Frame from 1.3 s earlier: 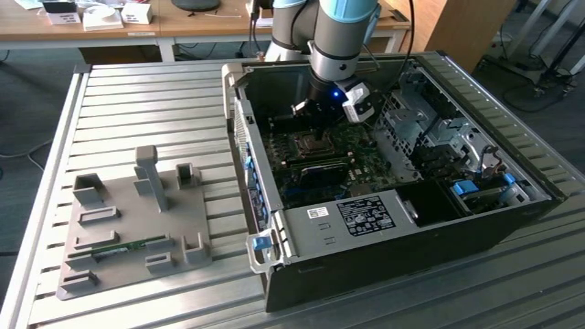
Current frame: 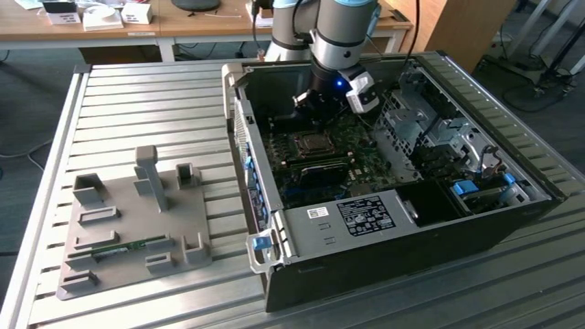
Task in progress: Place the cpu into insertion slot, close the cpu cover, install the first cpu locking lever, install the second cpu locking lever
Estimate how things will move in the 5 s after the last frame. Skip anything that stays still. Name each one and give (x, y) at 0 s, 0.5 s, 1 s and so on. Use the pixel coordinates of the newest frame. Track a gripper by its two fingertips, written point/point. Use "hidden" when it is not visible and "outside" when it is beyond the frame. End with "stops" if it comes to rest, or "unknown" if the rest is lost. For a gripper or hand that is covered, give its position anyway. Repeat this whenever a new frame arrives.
gripper: (321, 128)/(321, 128) (323, 132)/(323, 132) (325, 136)/(325, 136) (325, 138)/(325, 138) (323, 139)/(322, 139) (318, 142)/(318, 142) (315, 145)/(314, 145) (313, 147)/(313, 147) (311, 149)/(311, 149) (309, 150)/(308, 150) (307, 151)/(307, 151)

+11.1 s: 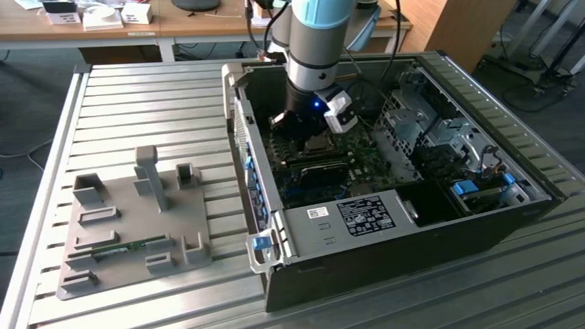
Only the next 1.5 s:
gripper: (302, 146)/(302, 146) (305, 145)/(304, 145) (313, 144)/(313, 144) (318, 141)/(317, 141)

